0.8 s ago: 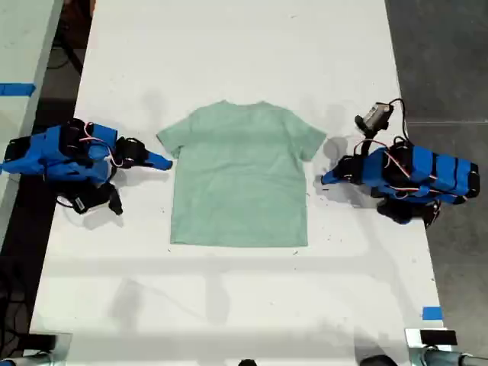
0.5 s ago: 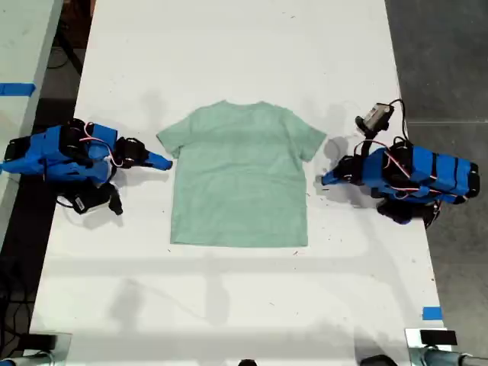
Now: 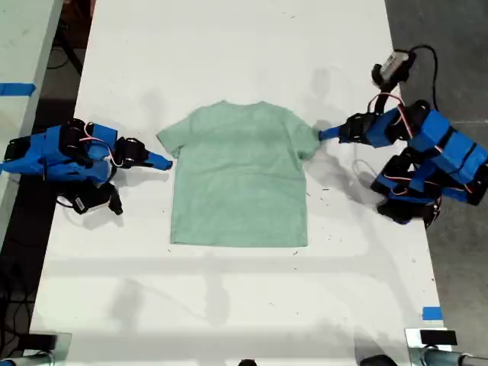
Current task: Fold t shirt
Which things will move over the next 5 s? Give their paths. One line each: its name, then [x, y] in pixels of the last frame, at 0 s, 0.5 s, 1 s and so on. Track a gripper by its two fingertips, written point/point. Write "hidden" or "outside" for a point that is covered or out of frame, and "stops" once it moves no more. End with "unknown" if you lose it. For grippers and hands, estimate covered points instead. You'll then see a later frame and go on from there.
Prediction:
robot's right gripper: [336, 139]/[349, 143] [335, 137]/[346, 141] [328, 138]/[342, 142] [309, 127]/[310, 127] [248, 155]/[254, 154] [302, 132]/[303, 132] [327, 172]/[328, 172] stops

